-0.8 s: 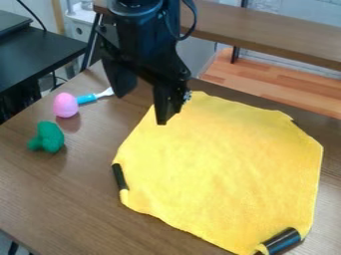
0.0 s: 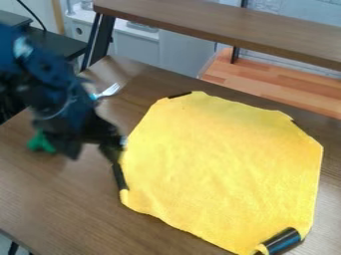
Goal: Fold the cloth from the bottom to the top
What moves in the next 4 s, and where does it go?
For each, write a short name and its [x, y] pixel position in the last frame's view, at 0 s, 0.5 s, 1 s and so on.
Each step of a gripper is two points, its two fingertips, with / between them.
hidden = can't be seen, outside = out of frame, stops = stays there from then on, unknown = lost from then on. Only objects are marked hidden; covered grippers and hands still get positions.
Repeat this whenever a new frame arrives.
yellow cloth with black corners: [221, 168] [221, 168] [221, 168] [221, 168] [216, 173] [208, 175] [216, 172] [228, 168] [240, 164]
black robot gripper: [75, 159]/[115, 162] [83, 168]/[124, 165] [95, 182]/[136, 177] [105, 187]/[137, 183] [110, 194]/[123, 191] [104, 184]/[110, 182] [142, 168]/[148, 167] [192, 154]/[198, 154] [242, 140]/[248, 141]

